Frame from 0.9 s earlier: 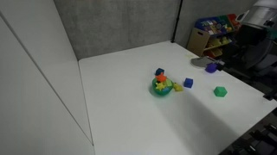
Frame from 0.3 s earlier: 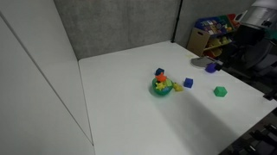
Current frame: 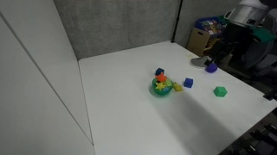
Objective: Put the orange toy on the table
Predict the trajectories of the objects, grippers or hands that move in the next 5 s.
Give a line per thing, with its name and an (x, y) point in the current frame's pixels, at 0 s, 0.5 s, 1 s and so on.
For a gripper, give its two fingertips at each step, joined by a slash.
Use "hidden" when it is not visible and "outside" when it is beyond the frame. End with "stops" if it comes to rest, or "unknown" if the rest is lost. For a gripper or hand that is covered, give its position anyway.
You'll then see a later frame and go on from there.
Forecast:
orange toy: (161, 78) (161, 78) (161, 78) (161, 78) (162, 78) (162, 78) (163, 69) (176, 69) (188, 77) (197, 87) (202, 95)
gripper: (216, 64)/(207, 66) (198, 61)/(188, 64) (184, 67)/(174, 72) (173, 72)/(163, 77) (169, 74)/(159, 80) (167, 78)/(162, 81) (167, 70)/(162, 73) (180, 68)/(175, 70) (195, 77)/(190, 79) (205, 88)/(201, 89) (209, 94)/(206, 96)

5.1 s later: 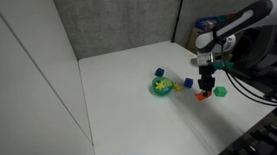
orange toy: (203, 96) (206, 104) (212, 111) (213, 114) stops
gripper: (210, 95)/(206, 96) (214, 104)/(210, 105) (219, 110)/(215, 111) (221, 113)/(217, 114) (222, 113)/(215, 114) (218, 103)/(210, 105) (213, 85)/(205, 88) (213, 71)/(203, 75) (224, 60)/(212, 64) (247, 57)/(233, 62) (260, 61)/(246, 66)

